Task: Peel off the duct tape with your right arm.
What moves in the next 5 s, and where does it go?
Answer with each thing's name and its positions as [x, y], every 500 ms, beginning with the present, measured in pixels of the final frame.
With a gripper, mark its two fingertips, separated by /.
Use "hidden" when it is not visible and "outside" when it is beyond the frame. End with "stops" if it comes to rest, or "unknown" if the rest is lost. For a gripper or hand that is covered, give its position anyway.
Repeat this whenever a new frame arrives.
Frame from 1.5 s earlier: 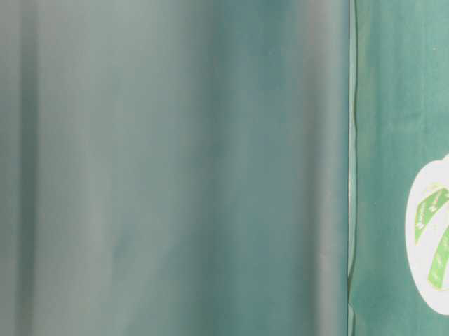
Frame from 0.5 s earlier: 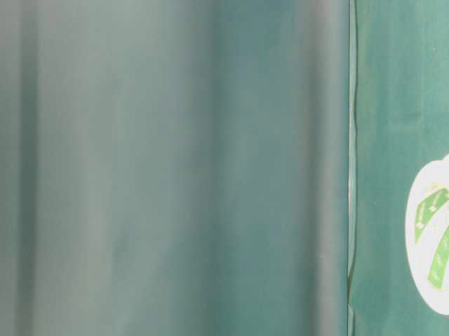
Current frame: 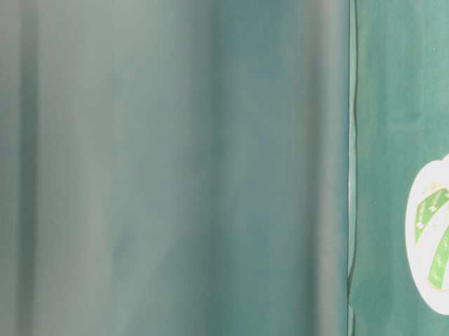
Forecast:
white duct tape roll: [434, 237] [434, 237] [434, 237] [434, 237] [434, 237] [434, 237] [434, 239] [435, 243] [436, 248] [392, 239] [304, 224]
left gripper: outside outside outside [311, 239]/[294, 221] [384, 252]/[353, 230] [435, 253]/[420, 231] [448, 254]/[448, 236] [448, 259]/[448, 245] [448, 264]/[448, 255] [426, 258]/[420, 252] [334, 237]/[316, 233]

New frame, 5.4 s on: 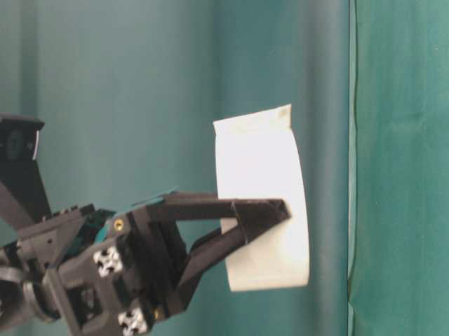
white duct tape roll: [262, 204] [262, 188] [262, 176] [264, 172] [266, 177] [267, 178] [267, 176] [270, 174] [274, 174] [279, 172] [293, 175]
left gripper: [290, 213]/[276, 211] [289, 194]/[276, 193] [289, 178]/[276, 178] [291, 174]/[279, 174] [293, 177]/[280, 177] [293, 179]/[281, 179] [295, 178]/[282, 178] [298, 179]/[284, 179] [304, 178]/[290, 178] [312, 175]/[296, 175] [332, 194]/[310, 187]
right gripper: outside outside [246, 7]/[234, 36] [262, 76]/[248, 87] [264, 98]/[247, 99] [260, 104]/[250, 102] [254, 100]/[251, 98] [257, 98]/[254, 97] [258, 96]/[256, 94] [259, 88]/[257, 87] [259, 80]/[256, 79]

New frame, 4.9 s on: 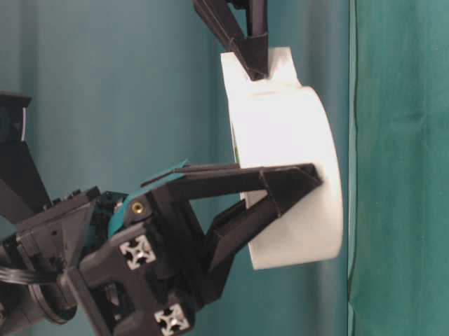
white duct tape roll: [286, 172] [314, 186] [336, 188] [332, 169] [285, 145] [218, 125] [139, 91] [99, 85] [120, 113] [138, 143] [217, 140]
left gripper: [322, 181]/[304, 180] [368, 236]/[330, 212] [404, 280]/[355, 237] [424, 308]/[363, 247] [406, 296]/[322, 231] [366, 262]/[257, 201] [285, 189]/[170, 143] [206, 179]/[113, 130] [255, 210]/[155, 155] [288, 255]/[191, 196] [346, 253]/[257, 207]
right gripper: [259, 80]/[256, 78] [259, 81]/[257, 79] [258, 83]/[256, 81] outside outside outside outside [270, 72]/[267, 71] [272, 72]/[269, 71] [275, 72]/[272, 71] outside

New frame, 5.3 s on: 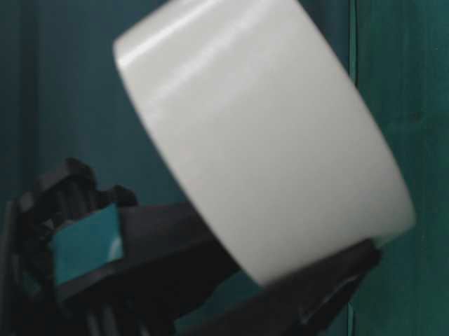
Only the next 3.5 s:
white duct tape roll: [261, 139] [274, 170] [265, 199] [241, 233] [232, 219] [260, 210] [297, 210] [319, 210]
left gripper: [379, 252]/[295, 213] [355, 270]/[288, 238] [329, 282]/[273, 255] [300, 305]/[249, 283] [275, 259]/[239, 249] [299, 231]/[268, 228] [337, 231]/[306, 228] [360, 232]/[330, 228]
right gripper: outside [289, 45]/[270, 52] [295, 27]/[273, 44] [296, 21]/[280, 38] [299, 18]/[283, 35] [300, 18]/[284, 34] [302, 19]/[287, 34] [304, 19]/[288, 34]

